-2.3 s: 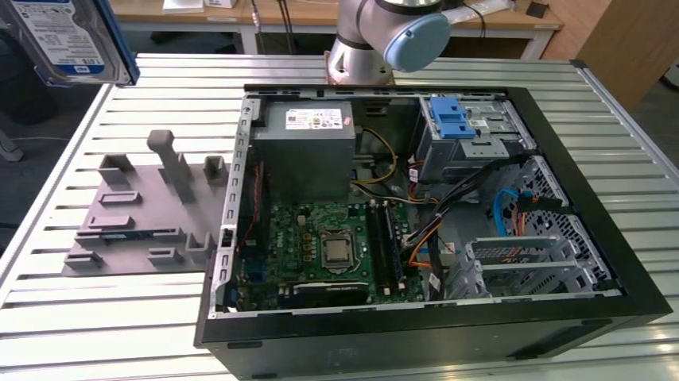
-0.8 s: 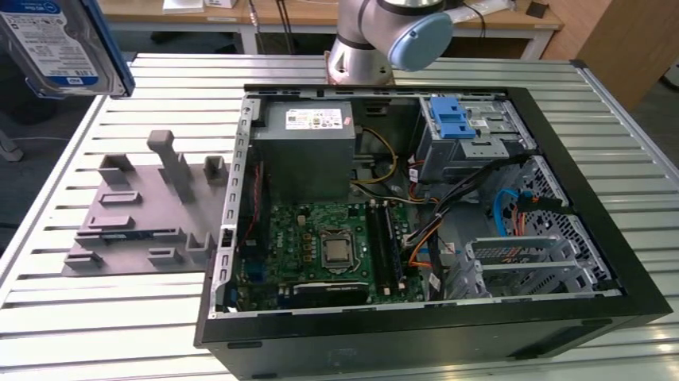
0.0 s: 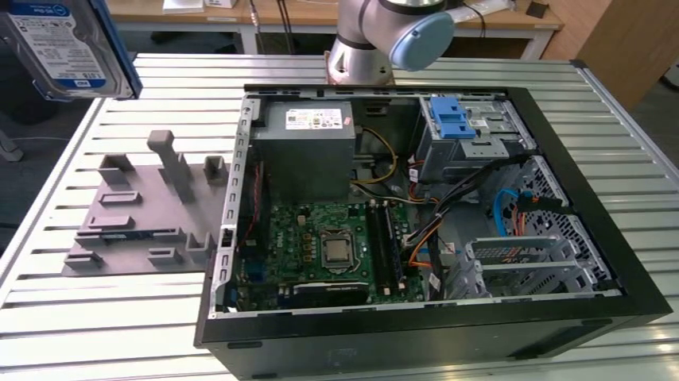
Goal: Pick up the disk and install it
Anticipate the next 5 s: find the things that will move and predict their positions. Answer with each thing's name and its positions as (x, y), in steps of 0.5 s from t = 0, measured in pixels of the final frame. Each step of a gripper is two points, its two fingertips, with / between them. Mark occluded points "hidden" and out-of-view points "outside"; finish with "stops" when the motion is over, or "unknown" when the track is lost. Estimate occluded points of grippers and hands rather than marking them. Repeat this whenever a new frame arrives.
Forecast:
hard disk in blue caddy: (65, 36) (68, 39) (72, 40) (76, 42) (79, 42) (81, 44) (82, 47) (86, 49) (91, 51) (95, 52) (100, 54)
gripper: (22, 4)/(8, 17) (23, 6)/(9, 19) (28, 7)/(15, 20) (33, 8)/(20, 21) (36, 9)/(23, 22) (38, 11)/(25, 24) (38, 14)/(25, 28) (37, 18)/(24, 32) (41, 19)/(27, 34) (50, 20)/(37, 35) (57, 21)/(44, 35)

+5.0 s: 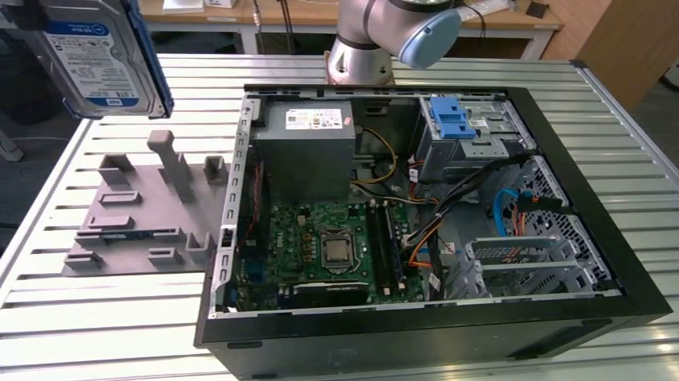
hard disk in blue caddy: (100, 54) (104, 55) (109, 56) (118, 56) (125, 56) (133, 56) (140, 56) (148, 56) (156, 56) (162, 56) (169, 56)
gripper: (57, 21)/(44, 35) (58, 22)/(46, 37) (65, 24)/(53, 38) (74, 24)/(63, 39) (84, 24)/(72, 39) (92, 25)/(81, 39) (100, 25)/(90, 39) (108, 25)/(99, 40) (117, 25)/(107, 40) (125, 25)/(116, 40) (132, 26)/(123, 40)

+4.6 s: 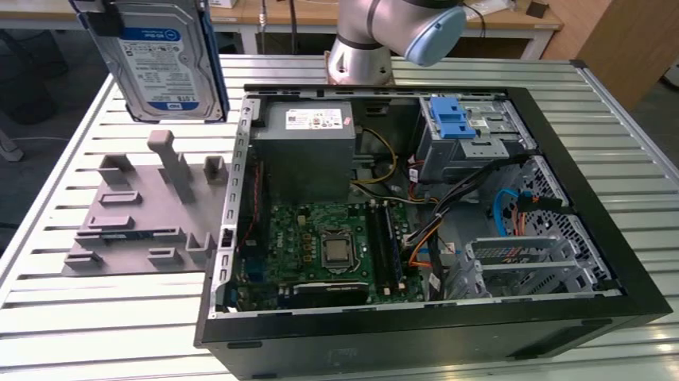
hard disk in blue caddy: (163, 56) (170, 56) (176, 56) (181, 56) (186, 57) (190, 59) (195, 63) (200, 67) (207, 70) (214, 72) (224, 74)
gripper: (126, 25)/(117, 40) (133, 26)/(125, 40) (141, 26)/(133, 40) (145, 26)/(137, 41) (149, 27)/(142, 41) (153, 29)/(145, 44) (157, 33)/(149, 48) (161, 38)/(153, 53) (167, 41)/(161, 57) (178, 43)/(172, 58) (190, 44)/(184, 60)

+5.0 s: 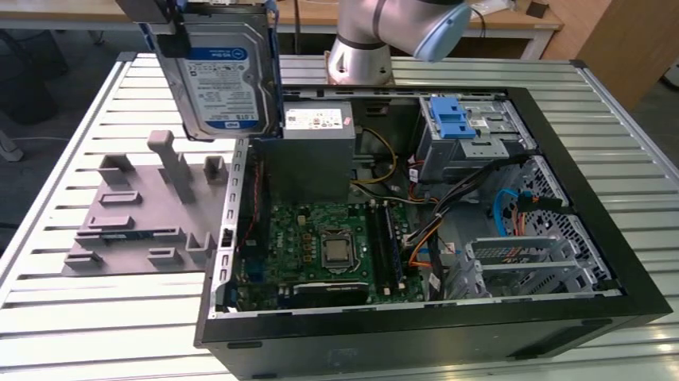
hard disk in blue caddy: (224, 74) (236, 75) (247, 76) (258, 78) (270, 78) (280, 79) (286, 81) (293, 84) (304, 85) (316, 85) (325, 86)
gripper: (190, 44)/(184, 60) (202, 45)/(196, 61) (213, 46)/(209, 63) (226, 47)/(222, 63) (238, 48)/(235, 64) (249, 49)/(246, 65) (254, 51)/(251, 68) (260, 54)/(258, 70) (274, 55)/(272, 71) (286, 55)/(284, 72) (295, 56)/(294, 73)

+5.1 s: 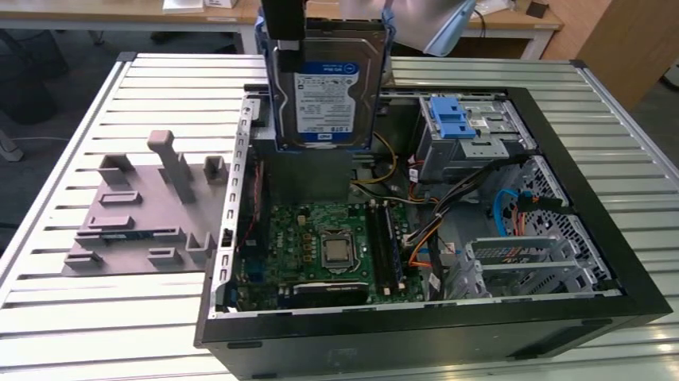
hard disk in blue caddy: (327, 87) (332, 88) (338, 90) (343, 92) (347, 93) (351, 94) (356, 95) (361, 97) (366, 100) (370, 104) (373, 111)
gripper: (296, 56)/(296, 73) (302, 57)/(301, 74) (307, 59)/(307, 76) (313, 61)/(313, 77) (317, 62)/(317, 79) (320, 63)/(321, 80) (324, 64)/(325, 81) (329, 65)/(330, 83) (334, 67)/(335, 85) (338, 71)/(340, 89) (340, 77)/(341, 96)

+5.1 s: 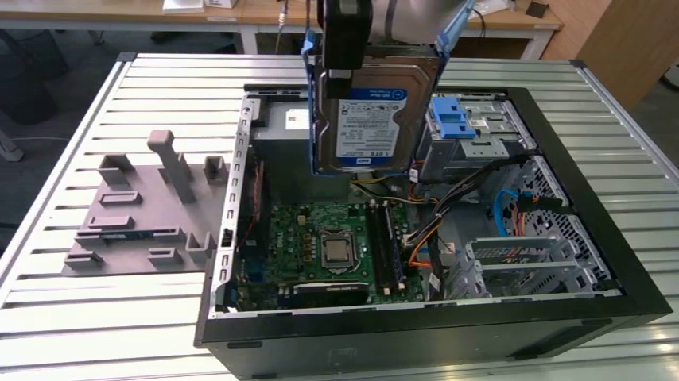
hard disk in blue caddy: (373, 112) (380, 122) (386, 131) (393, 139) (404, 145) (407, 151) (413, 161) (421, 169) (435, 173) (444, 180) (450, 186)
gripper: (340, 79)/(341, 98) (341, 92)/(343, 112) (344, 101)/(346, 122) (359, 106)/(361, 128) (368, 109)/(371, 131) (371, 117)/(374, 139) (374, 126)/(378, 150) (382, 134)/(386, 158) (397, 136)/(403, 161) (405, 143)/(410, 169) (413, 150)/(419, 176)

